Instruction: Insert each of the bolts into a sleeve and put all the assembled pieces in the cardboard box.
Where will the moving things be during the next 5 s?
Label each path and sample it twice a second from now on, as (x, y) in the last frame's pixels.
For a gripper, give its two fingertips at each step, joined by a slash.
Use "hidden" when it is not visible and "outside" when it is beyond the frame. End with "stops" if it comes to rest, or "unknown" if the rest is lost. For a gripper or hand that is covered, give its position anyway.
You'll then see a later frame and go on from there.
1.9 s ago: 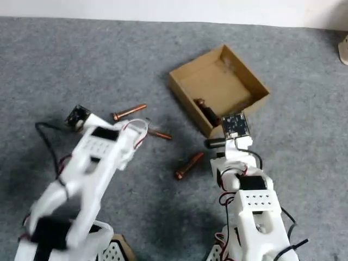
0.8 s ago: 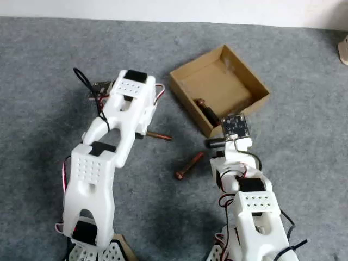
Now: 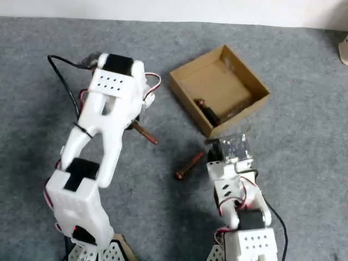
copper bolt: (141, 131) (139, 125) (152, 116) (163, 109) (175, 101) (182, 112) (184, 115) (184, 116) (183, 116) (181, 120) (185, 134)
black sleeve: (216, 150) (210, 144) (190, 145) (189, 145) (188, 144) (188, 144) (188, 145) (187, 145) (189, 145) stops
left gripper: (130, 127)/(135, 121) (128, 120)/(134, 114) (145, 104)/(152, 102) (156, 98)/(164, 96) (167, 92)/(175, 89) (174, 102)/(183, 99) (176, 104)/(186, 100) (176, 105)/(185, 101) (175, 105)/(185, 101) (174, 110)/(183, 106) (178, 125)/(187, 123)
right gripper: (212, 148)/(220, 146) (206, 141)/(215, 139) (184, 145)/(194, 140) (183, 144)/(193, 140) (181, 144)/(192, 139) (181, 144)/(192, 139) (181, 144)/(192, 139) (180, 144)/(191, 139) (182, 144)/(194, 138) (182, 144)/(194, 138) (182, 146)/(194, 141)

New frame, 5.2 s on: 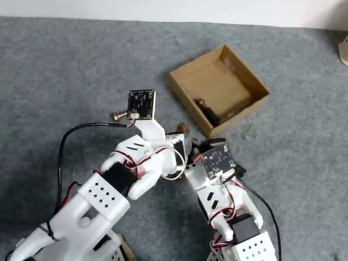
copper bolt: (188, 142) (192, 141) (200, 146) (208, 147) hidden hidden hidden hidden (204, 106) stops
black sleeve: (189, 148) (195, 148) (200, 147) (207, 147) hidden hidden hidden hidden (205, 107) stops
copper bolt with black sleeve: (208, 113) (208, 113) (208, 113) (208, 113) hidden hidden hidden hidden (216, 108) stops
left gripper: (180, 134)/(189, 133) (182, 135)/(193, 132) (169, 144)/(210, 143) (129, 146)/(166, 129) (127, 146)/(165, 128) (125, 146)/(164, 127) stops
right gripper: (183, 147)/(194, 142) (189, 145)/(200, 141) (191, 142)/(203, 138) (200, 143)/(211, 139) (199, 129)/(210, 125) (199, 115)/(210, 111) (203, 119)/(212, 111) (211, 135)/(216, 122) (219, 151)/(221, 133) (216, 154)/(217, 136) (216, 151)/(217, 135)

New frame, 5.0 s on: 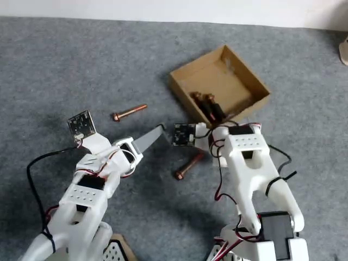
copper bolt: (129, 112) (129, 112) (129, 112) (129, 112) (129, 112) (129, 112) (129, 112) (129, 112) (130, 113) (131, 115) (128, 119)
left gripper: (124, 146)/(163, 127) (124, 146)/(163, 127) (124, 146)/(164, 126) (122, 145)/(161, 127) (120, 145)/(159, 128) (117, 142)/(154, 122) (107, 137)/(132, 111) (106, 141)/(120, 115) (110, 133)/(118, 114) (115, 125)/(117, 113) (114, 123)/(115, 115)
right gripper: (216, 151)/(217, 135) (216, 147)/(216, 138) (216, 146)/(217, 137) (210, 142)/(215, 135) (204, 138)/(214, 134) (208, 147)/(218, 145) stops

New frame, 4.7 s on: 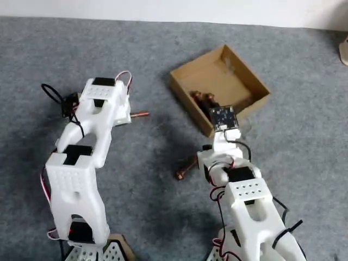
copper bolt: (131, 115) (126, 121) (126, 121) (130, 116) (136, 112) (155, 111) (171, 110) (172, 111) (171, 115) (172, 120) (169, 116)
black sleeve: hidden hidden hidden hidden (186, 134) (184, 136) (182, 139) (183, 142) stops
left gripper: (116, 121)/(116, 113) (112, 124)/(114, 117) (113, 121)/(116, 114) (116, 113)/(121, 106) (123, 105)/(129, 100) (143, 103)/(151, 97) (161, 100)/(171, 95) (162, 102)/(173, 97) (161, 106)/(172, 101) (162, 111)/(173, 106) (160, 105)/(170, 101)
right gripper: (207, 148)/(216, 145) (207, 148)/(216, 146) (200, 144)/(210, 141) (188, 137)/(199, 132) (178, 132)/(190, 126) (176, 135)/(188, 129) (175, 138)/(187, 132) (175, 141)/(187, 135) stops

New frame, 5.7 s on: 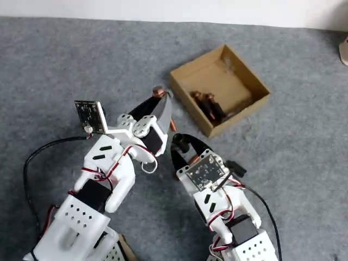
copper bolt: (166, 109) (171, 116) (173, 121) (180, 139) (187, 144) (195, 145) hidden hidden hidden (215, 96) (215, 96)
black sleeve: (181, 143) (182, 144) (181, 145) (182, 146) (188, 145) (194, 144) hidden hidden hidden (211, 101) (211, 101)
left gripper: (157, 97)/(167, 94) (163, 104)/(173, 100) (165, 109)/(174, 106) (170, 127)/(181, 124) (162, 133)/(189, 138) (151, 134)/(196, 150) (148, 137)/(197, 154) (146, 141)/(196, 155) stops
right gripper: (173, 142)/(185, 136) (173, 143)/(186, 136) (173, 144)/(186, 137) (176, 143)/(188, 137) (180, 141)/(193, 135) (185, 140)/(199, 134) (193, 126)/(206, 120) (202, 109)/(213, 104) (216, 113)/(231, 108) (233, 122)/(252, 118) (237, 140)/(256, 133)

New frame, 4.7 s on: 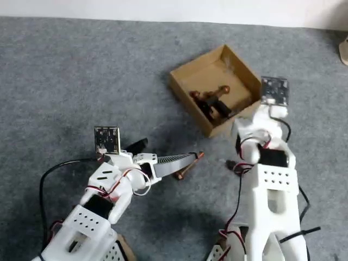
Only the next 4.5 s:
right gripper: (239, 126)/(260, 122) (235, 150)/(254, 141) (232, 170)/(248, 156) (234, 173)/(245, 160) (234, 174)/(240, 165) (232, 176)/(239, 168) (229, 169)/(238, 164) (236, 158)/(246, 156) (249, 144)/(258, 147) (251, 138)/(259, 144)

